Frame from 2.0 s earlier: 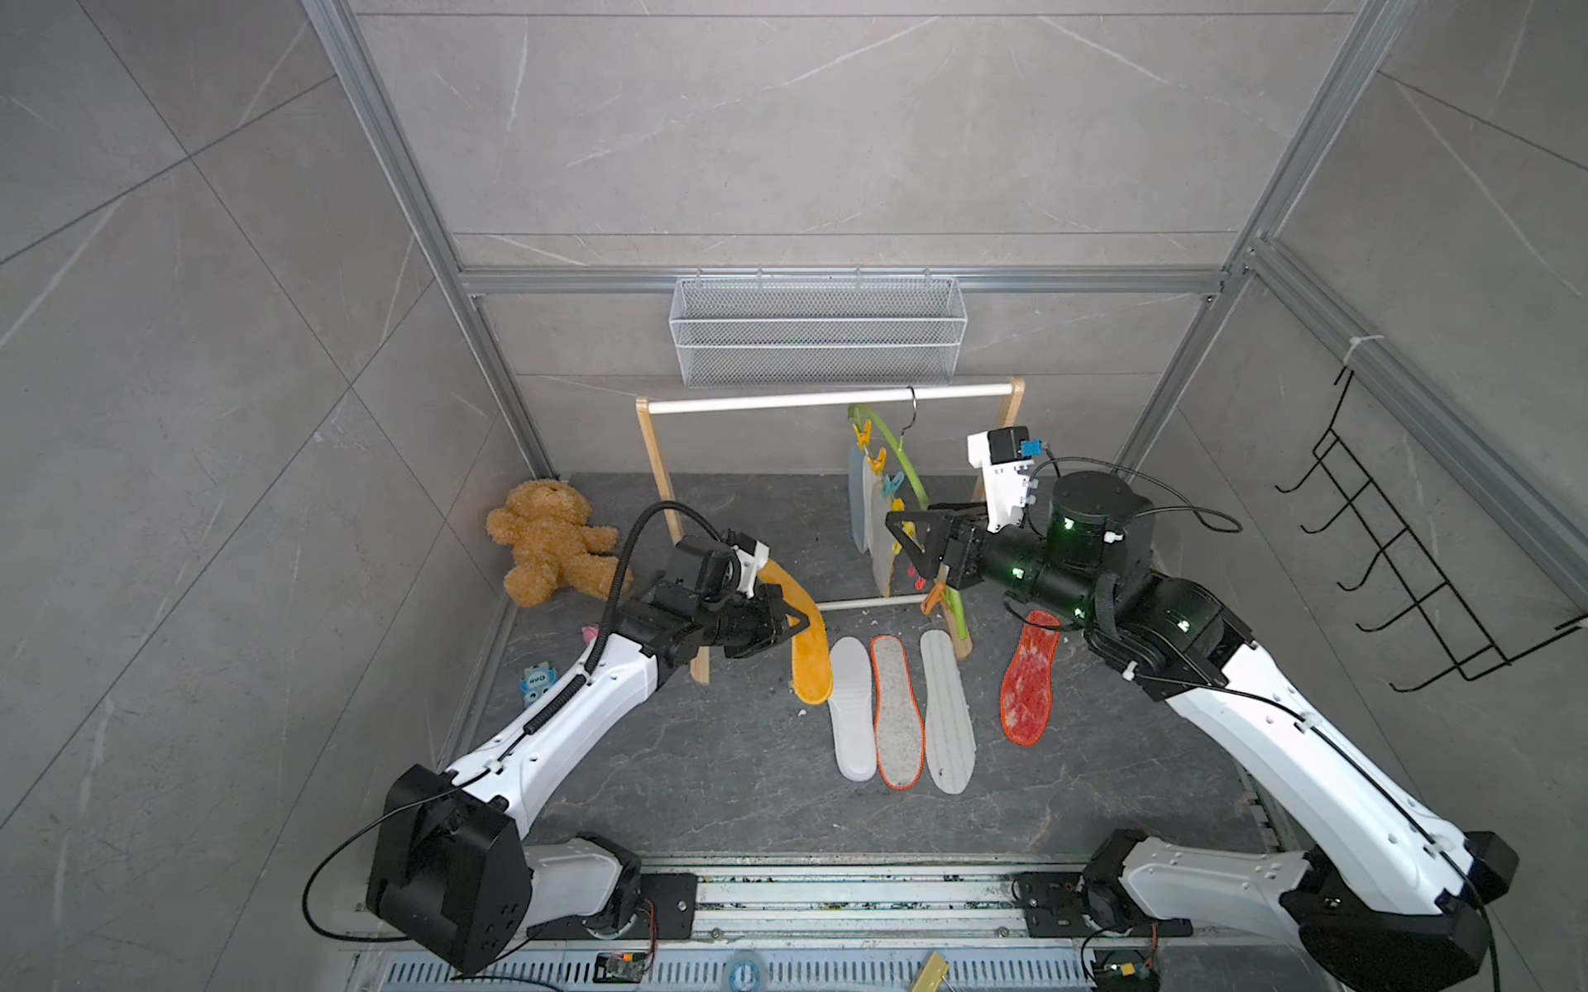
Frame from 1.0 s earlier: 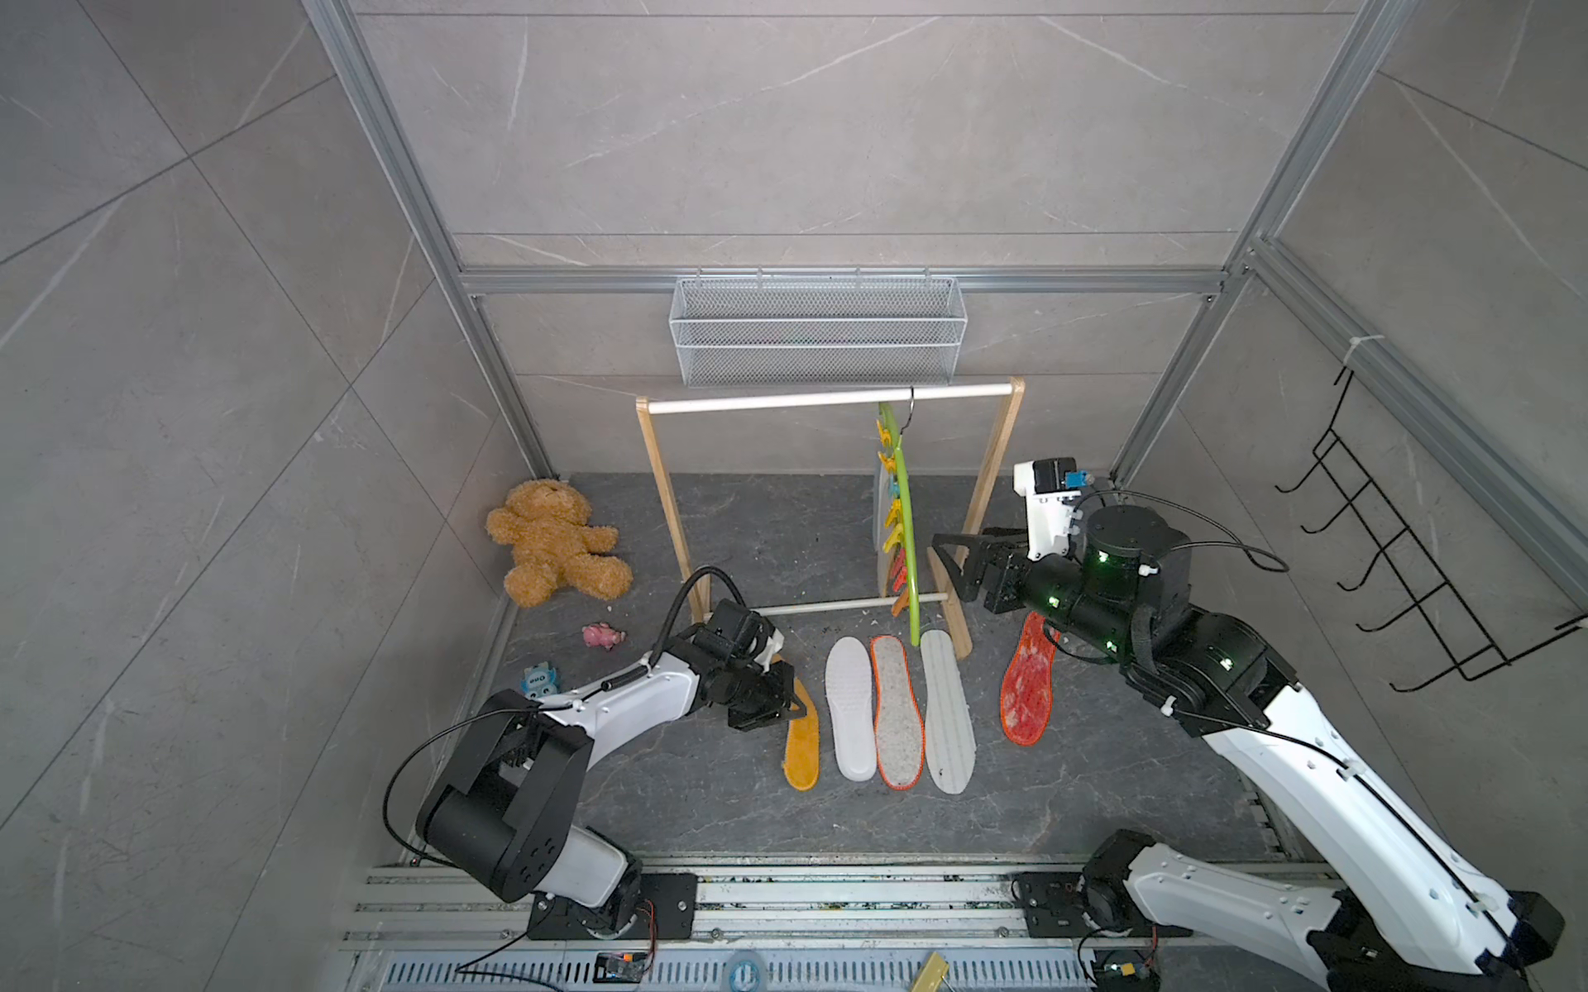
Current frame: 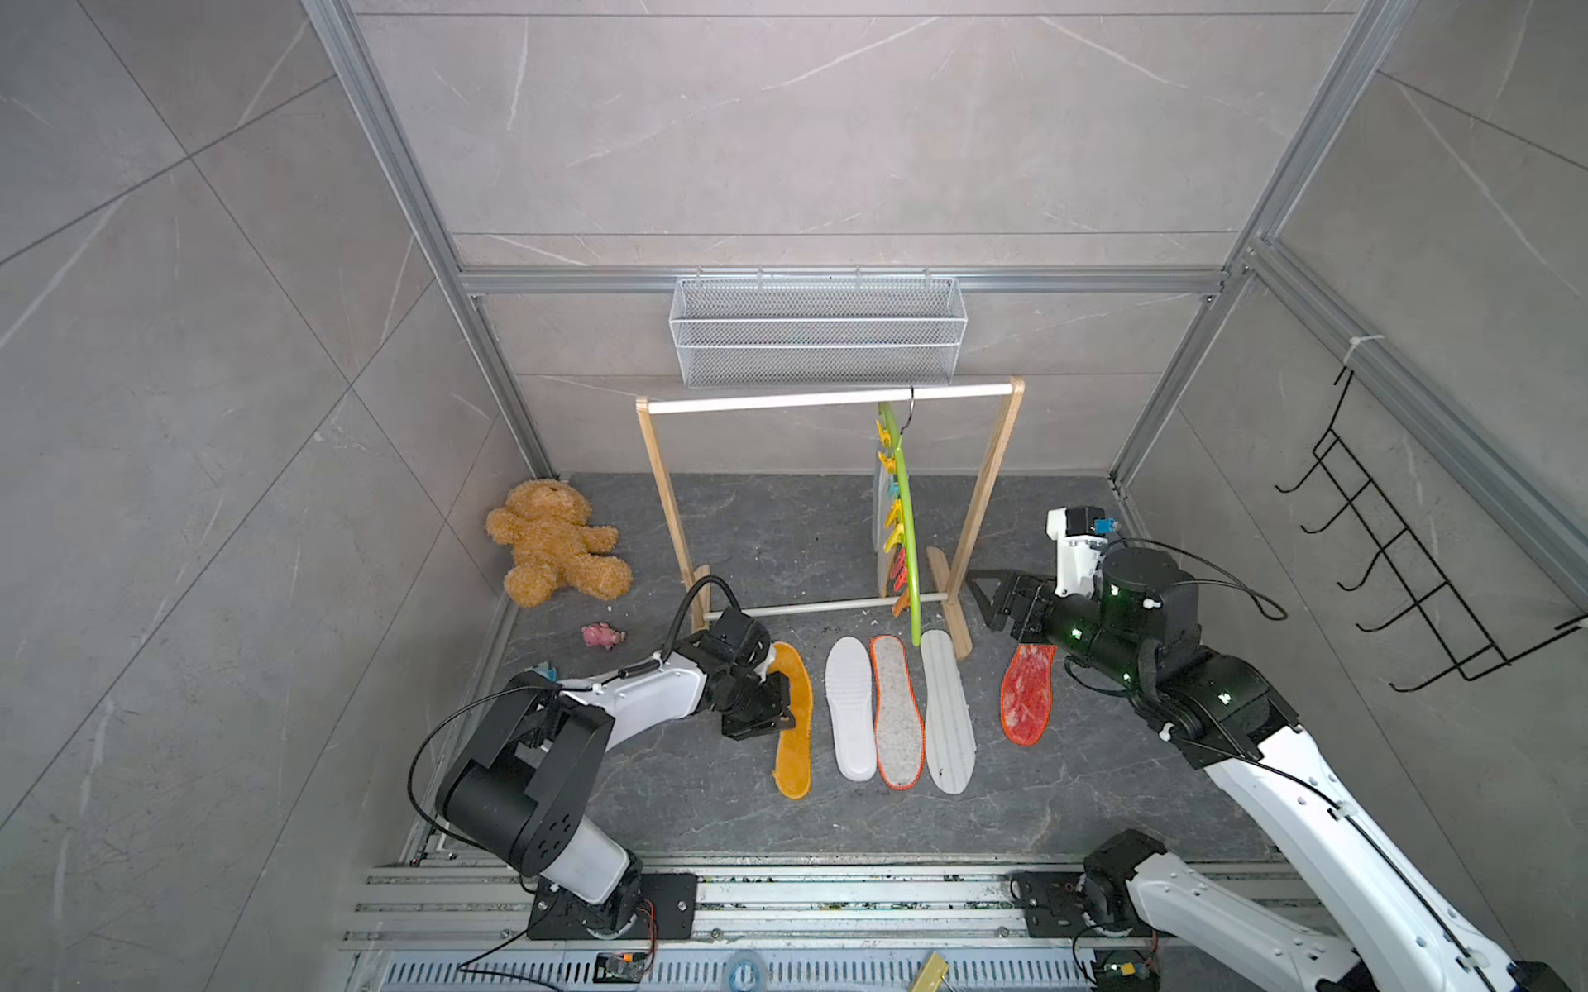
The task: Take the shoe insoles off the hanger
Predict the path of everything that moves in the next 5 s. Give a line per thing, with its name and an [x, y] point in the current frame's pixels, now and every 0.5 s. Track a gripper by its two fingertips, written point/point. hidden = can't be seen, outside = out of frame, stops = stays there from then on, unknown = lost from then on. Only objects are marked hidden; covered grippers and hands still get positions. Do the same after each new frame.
left gripper: [797, 717]/[794, 724] [801, 714]/[799, 722] [807, 710]/[805, 718] [814, 701]/[814, 712] [803, 689]/[807, 706] [790, 663]/[793, 686] [804, 620]/[802, 646] [819, 576]/[810, 606] [847, 564]/[837, 594] [883, 597]/[876, 621] [893, 588]/[886, 610]

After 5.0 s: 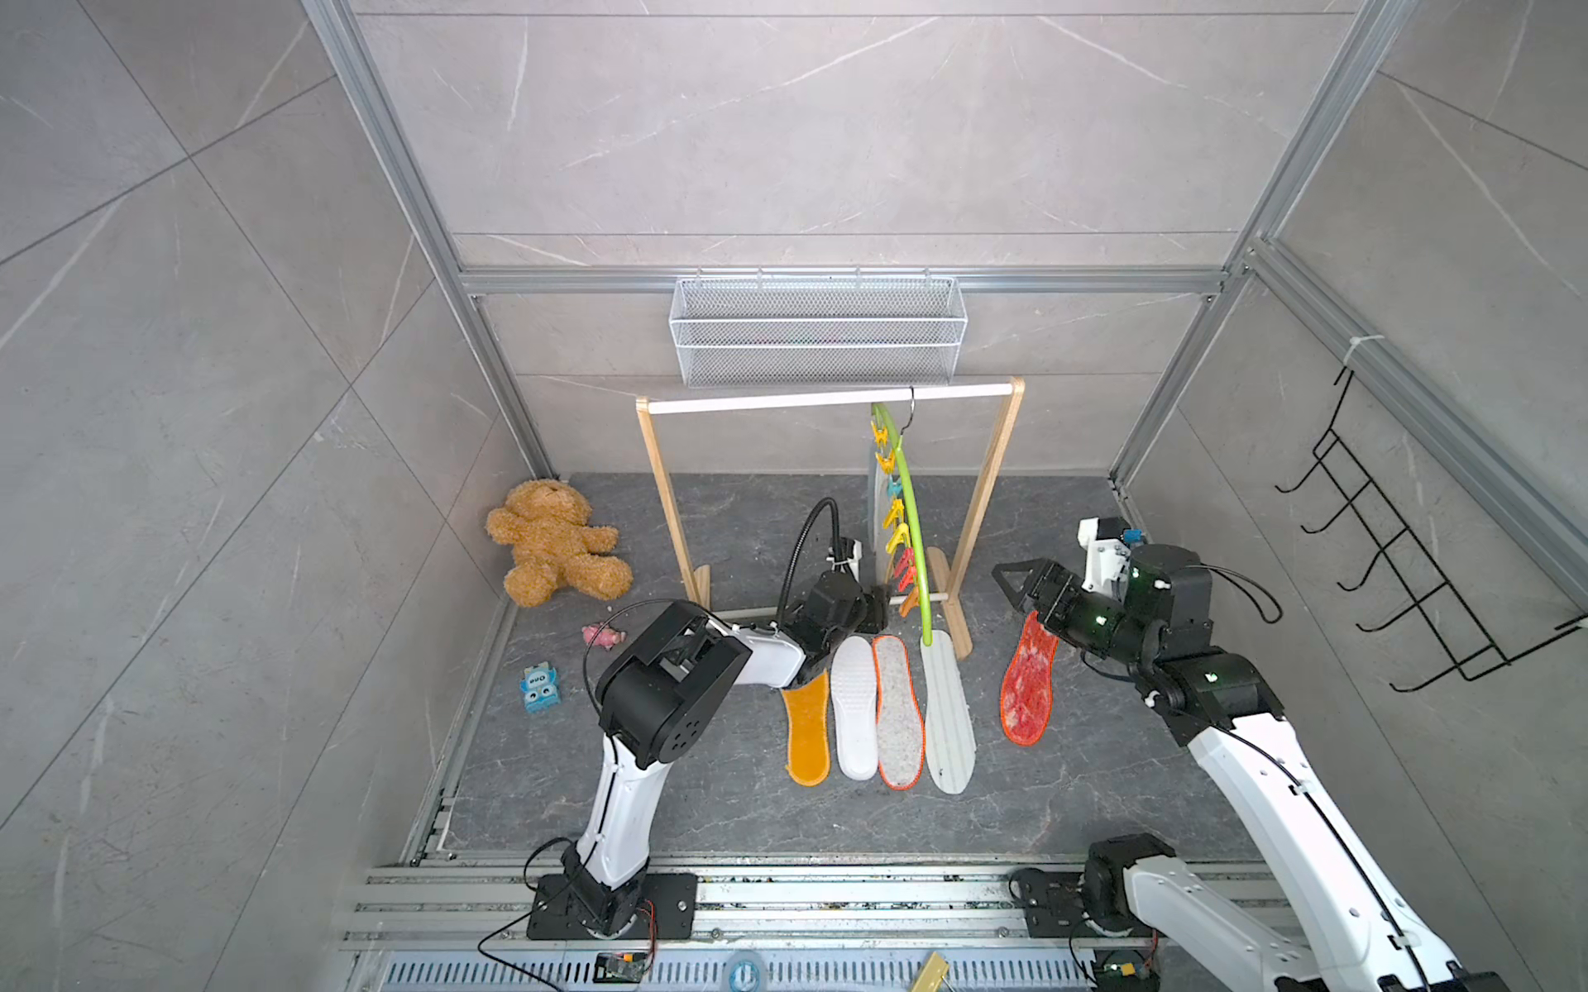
felt insole with yellow edge: [881, 533] [880, 533] [877, 532] [869, 526] [860, 515] [854, 507] stops
light grey insole: [878, 506] [878, 506] [878, 506] [881, 508] [892, 519] [905, 515] stops
pale blue-grey insole: [876, 498] [876, 498] [876, 498] [879, 499] [892, 501] [906, 499] stops
left gripper: [893, 588]/[886, 610] [893, 583]/[887, 601] [880, 582]/[878, 592] [862, 578]/[863, 588] [841, 569]/[846, 575] [833, 558]/[839, 563] [827, 549]/[835, 554] stops
right gripper: [992, 568]/[1015, 605] [992, 570]/[1015, 608] [992, 570]/[1014, 607] [986, 564]/[1012, 602] [981, 546]/[1008, 585] [968, 524]/[985, 559] [950, 506]/[962, 538] [943, 494]/[952, 524] [937, 485]/[940, 517] [935, 481]/[935, 512] [933, 481]/[931, 507]

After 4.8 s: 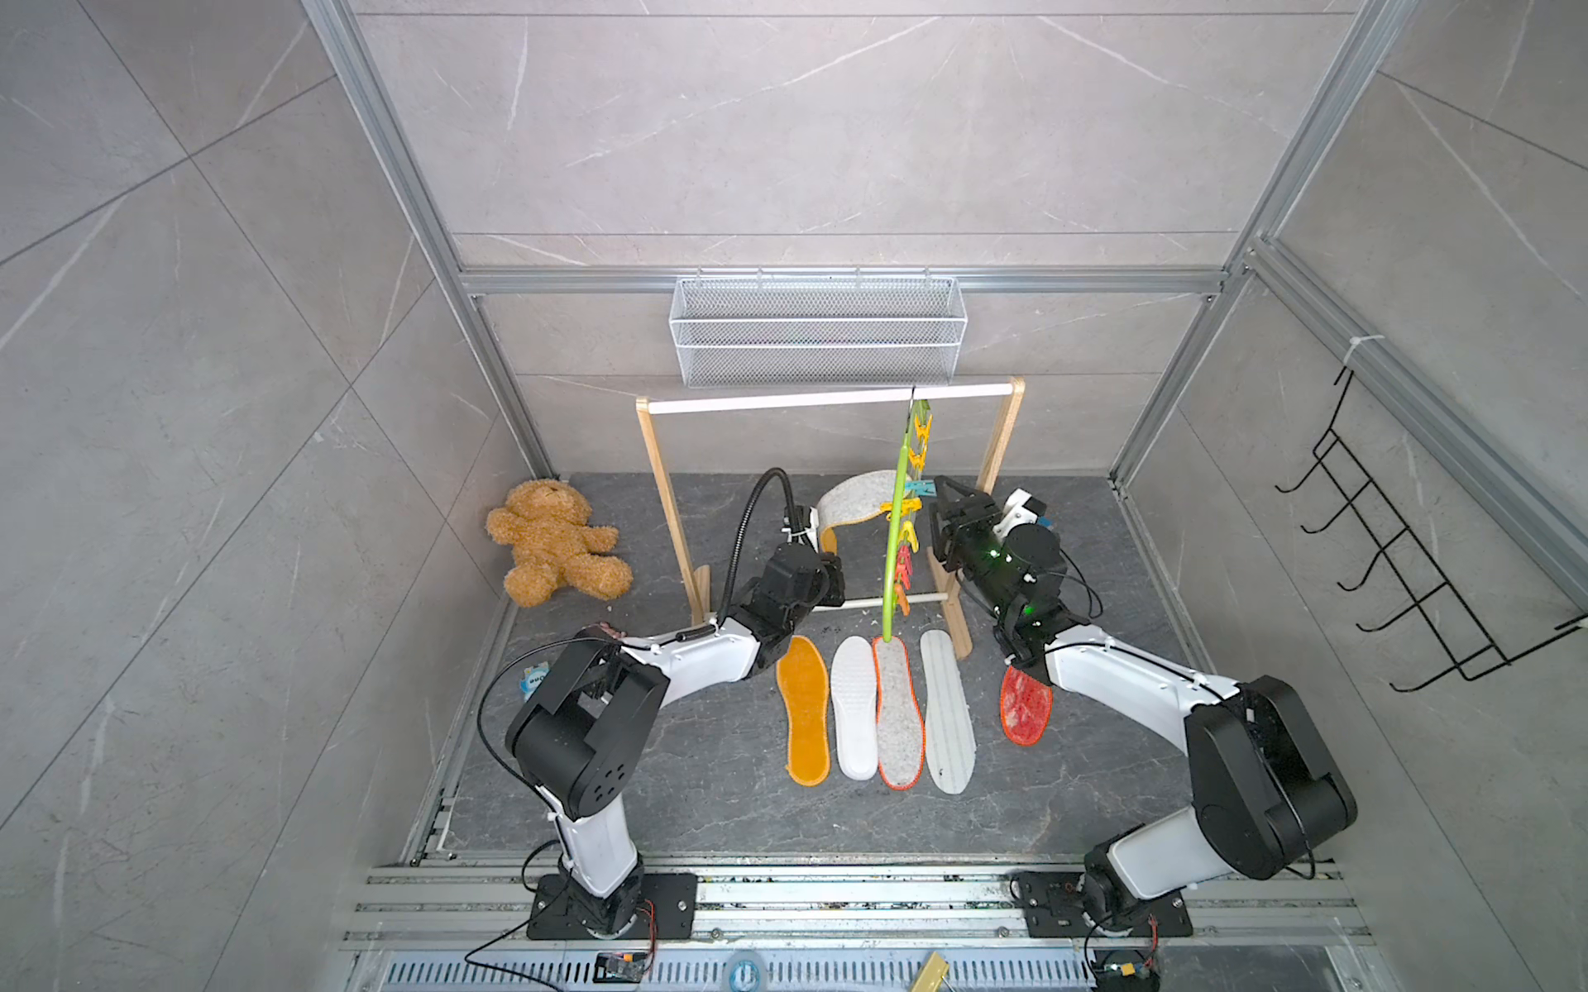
felt insole with yellow edge: [851, 501] [851, 498] [851, 497] [851, 496] [848, 496] [841, 502] [835, 520] [833, 554] stops
light grey insole: [911, 511] [911, 511] [911, 511] [911, 511] [908, 511] [899, 512] [891, 513] stops
pale blue-grey insole: [913, 498] [913, 498] [913, 498] [913, 498] [910, 498] [902, 498] [892, 498] [883, 499] stops
left gripper: [824, 548]/[831, 553] [824, 548]/[831, 553] [825, 547]/[832, 552] [826, 546]/[834, 551] [822, 548]/[830, 553] [813, 552]/[821, 557] [804, 556]/[811, 560] [794, 561]/[801, 566] stops
right gripper: [935, 479]/[933, 508] [930, 484]/[928, 506] [929, 482]/[927, 503] [928, 481]/[925, 501] [926, 480]/[925, 497] [921, 481]/[921, 495] [916, 481]/[916, 494] stops

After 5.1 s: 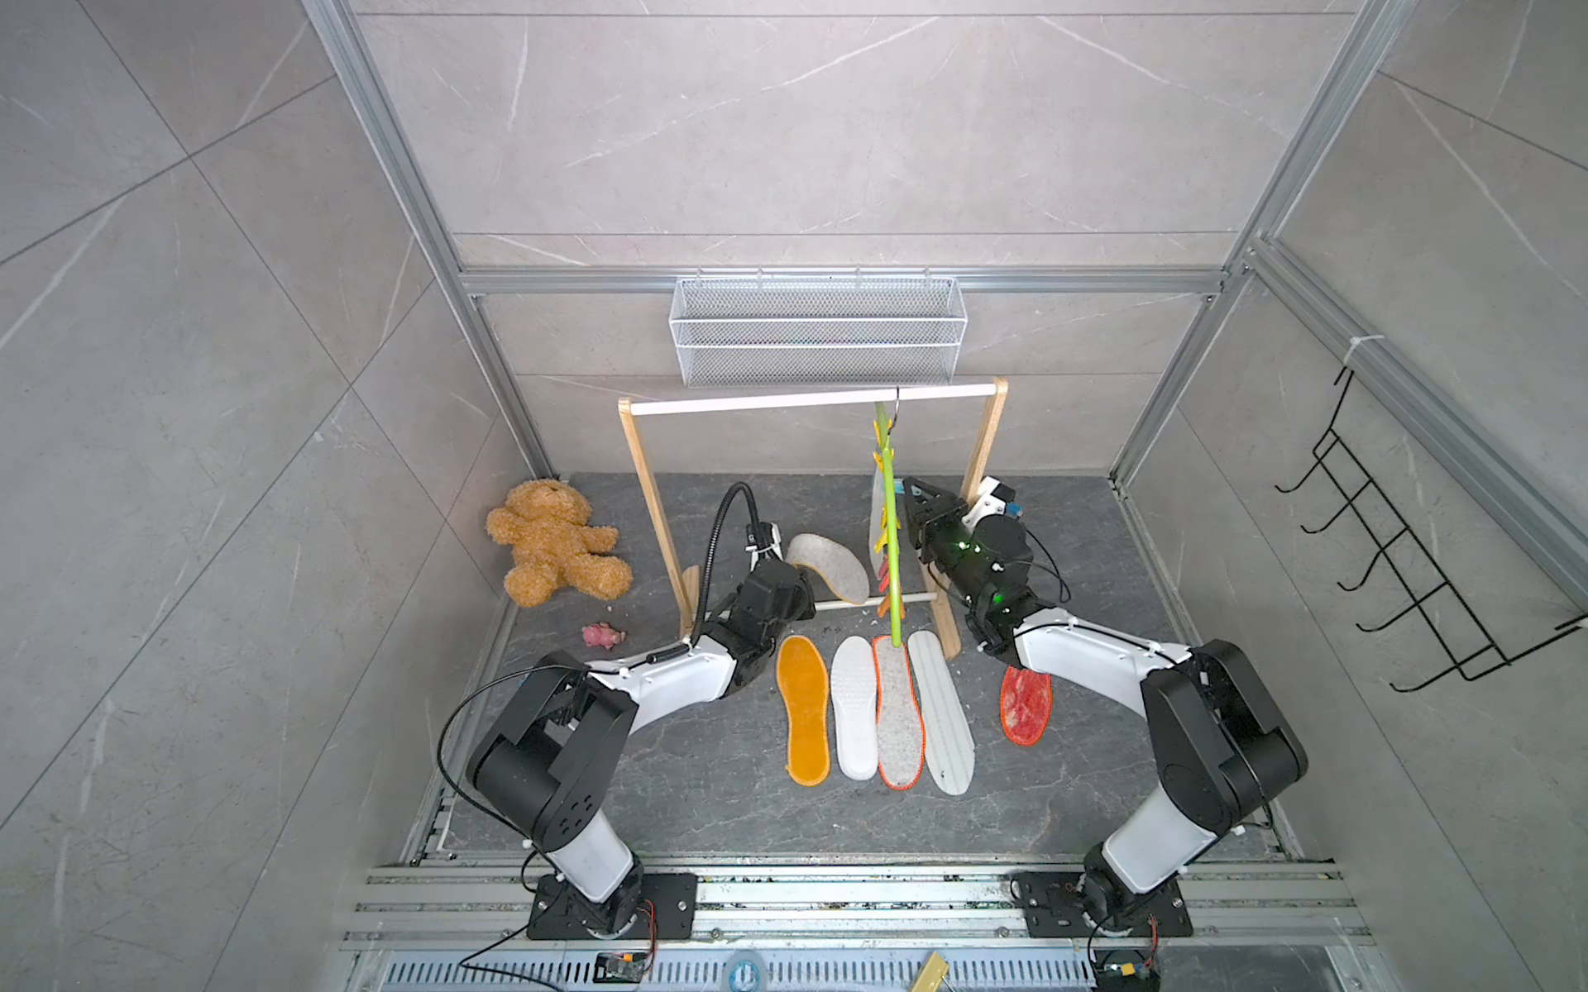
felt insole with yellow edge: [829, 565] [827, 569] [822, 563] [804, 561] [798, 575] [818, 581] [844, 575] [843, 584] [855, 564] [901, 530] [939, 555]
left gripper: [791, 563]/[799, 568] [791, 563]/[799, 568] [786, 560]/[793, 565] [767, 561]/[774, 566] [753, 567]/[759, 573] [761, 556]/[766, 563] [784, 534]/[789, 542] [789, 534]/[797, 553] [779, 549]/[790, 581] [774, 579]/[778, 605] [784, 584]/[784, 615]
right gripper: [903, 479]/[903, 494] [905, 473]/[907, 499] [916, 482]/[922, 513] [942, 502]/[950, 530] [955, 511]/[959, 529] [925, 522]/[926, 535] [865, 547]/[868, 560] [846, 555]/[849, 563] [862, 534]/[865, 541] [911, 513]/[913, 521] [948, 531]/[950, 539]

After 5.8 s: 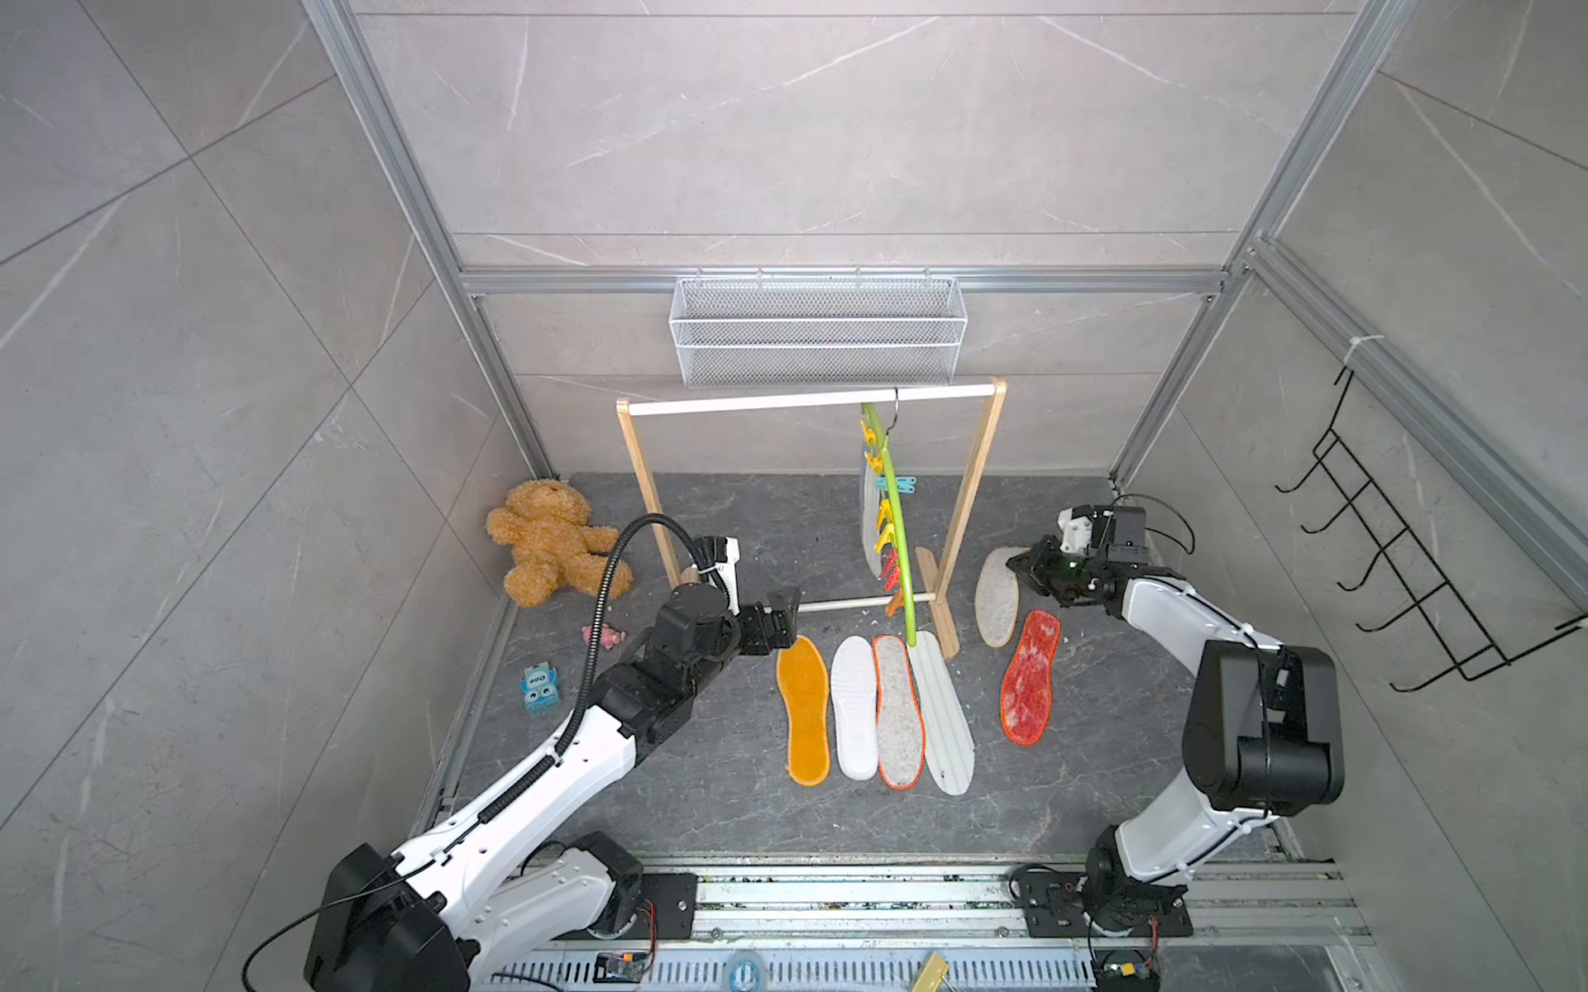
left gripper: [799, 593]/[794, 630] [804, 595]/[801, 630] [825, 600]/[819, 630] [853, 599]/[845, 625] [876, 590]/[870, 615] [881, 579]/[878, 603] [879, 566]/[882, 587] [869, 567]/[872, 585] stops
right gripper: [1007, 560]/[1010, 568] [997, 575]/[1000, 583] [1001, 583]/[1012, 593] [1006, 573]/[1027, 591] [1017, 554]/[1040, 580] [1023, 553]/[1044, 584] [1019, 557]/[1041, 589] [1016, 551]/[1036, 584] [1012, 545]/[1031, 579] [1009, 539]/[1027, 574] [1008, 529]/[1025, 564]

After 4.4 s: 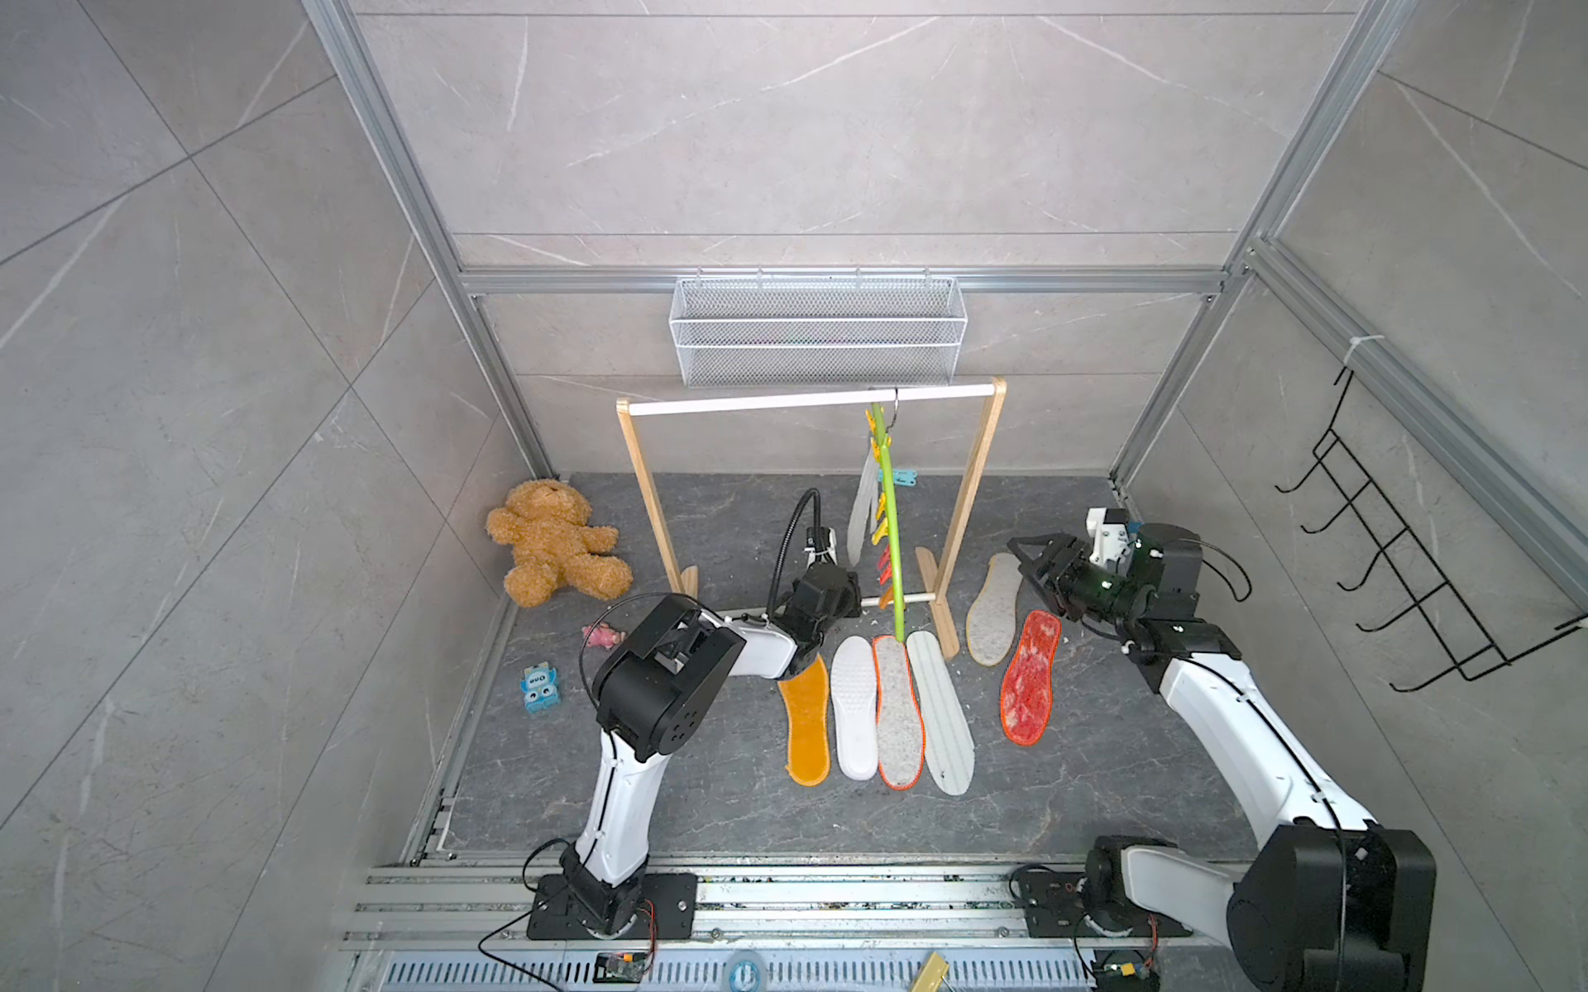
light grey insole: [861, 508] [865, 511] [868, 514] [871, 516] [864, 514] [863, 513] [858, 508] [829, 484] [834, 466] [871, 459] [866, 459]
pale blue-grey insole: [868, 501] [868, 501] [868, 501] [868, 501] [864, 501] [862, 501] [856, 501] [839, 498] [858, 496] [925, 496] [903, 494]
left gripper: [851, 570]/[856, 580] [859, 573]/[863, 590] [867, 576]/[871, 600] [878, 573]/[883, 600] [867, 560]/[881, 578] [866, 558]/[876, 569] [854, 556]/[861, 563] [826, 541]/[834, 546] [821, 518]/[829, 523] [839, 496]/[846, 501] [839, 498]/[846, 503]
right gripper: [1010, 541]/[1027, 575] [1008, 531]/[1025, 566] [1006, 521]/[1024, 557] [1005, 516]/[1022, 553] [1005, 518]/[1022, 555] [1005, 518]/[1022, 556] [1005, 518]/[1022, 556] [1005, 498]/[1022, 538] [997, 456]/[1012, 496] [983, 446]/[985, 484] [945, 441]/[963, 474]

